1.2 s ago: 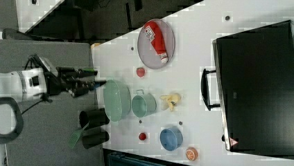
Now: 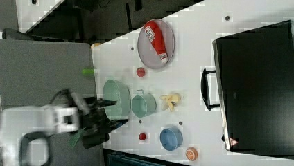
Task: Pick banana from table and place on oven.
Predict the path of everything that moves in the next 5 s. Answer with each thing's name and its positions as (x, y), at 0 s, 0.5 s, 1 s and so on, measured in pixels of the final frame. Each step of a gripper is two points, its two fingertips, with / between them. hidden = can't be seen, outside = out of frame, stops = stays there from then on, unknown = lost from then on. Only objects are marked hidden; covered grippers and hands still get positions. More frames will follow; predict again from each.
peeled yellow toy banana: (171, 101) (171, 101) (171, 101) (171, 101) (170, 101) (165, 99) (141, 93) (130, 89) (152, 90) (175, 90) (220, 96)
black robot gripper: (116, 103)/(128, 121) (138, 98)/(149, 113) (155, 93)/(166, 105) (160, 92)/(171, 102) (163, 94)/(171, 101) (161, 95)/(166, 100) (136, 90)/(142, 95) (124, 86)/(131, 91) (145, 86)/(154, 92) (166, 85)/(176, 92) (207, 93)/(217, 100)

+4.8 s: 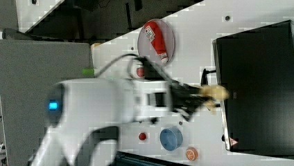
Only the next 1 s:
peeled yellow toy banana: (211, 95) (233, 98) (255, 101)
black robot gripper: (202, 90)/(212, 98) (214, 96)/(225, 104) (225, 102)/(237, 111)

